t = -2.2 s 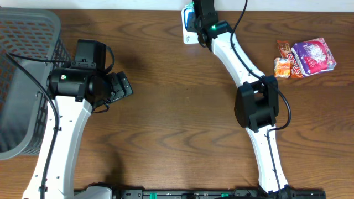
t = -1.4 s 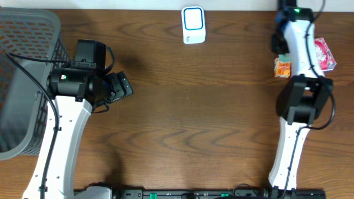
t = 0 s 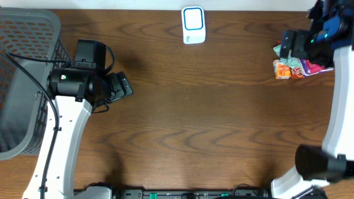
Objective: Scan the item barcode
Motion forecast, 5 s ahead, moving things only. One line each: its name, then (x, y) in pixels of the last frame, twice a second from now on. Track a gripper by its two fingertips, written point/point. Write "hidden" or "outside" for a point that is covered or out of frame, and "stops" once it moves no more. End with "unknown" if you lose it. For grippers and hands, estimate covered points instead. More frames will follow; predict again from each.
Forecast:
robot's right gripper: (278, 52)/(314, 57) (259, 84)/(294, 84) (260, 112)/(294, 112) (260, 110)/(293, 111) (258, 127)/(291, 127) (259, 137)/(292, 138) (263, 135)/(297, 136) (259, 116)/(293, 115) (257, 113)/(289, 112) stops

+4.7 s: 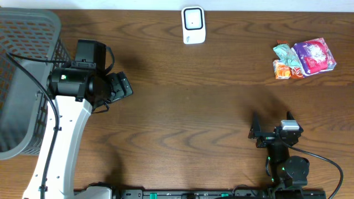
robot's left gripper: (98, 100)/(126, 89) (98, 100)/(126, 89) (98, 100)/(126, 89) (98, 100)/(126, 89) (98, 100)/(126, 89) (98, 100)/(126, 89) (98, 100)/(126, 89) (98, 100)/(126, 88) (92, 100)/(122, 89) (95, 100)/(125, 98) (109, 113)/(136, 118)

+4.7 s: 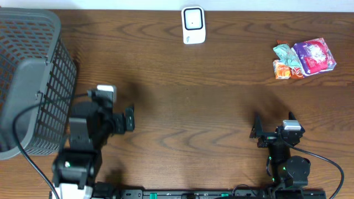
robot's left gripper: (103, 102)/(132, 106) (107, 110)/(135, 116) (101, 113)/(131, 119) (102, 110)/(132, 117) (97, 110)/(127, 113) stops

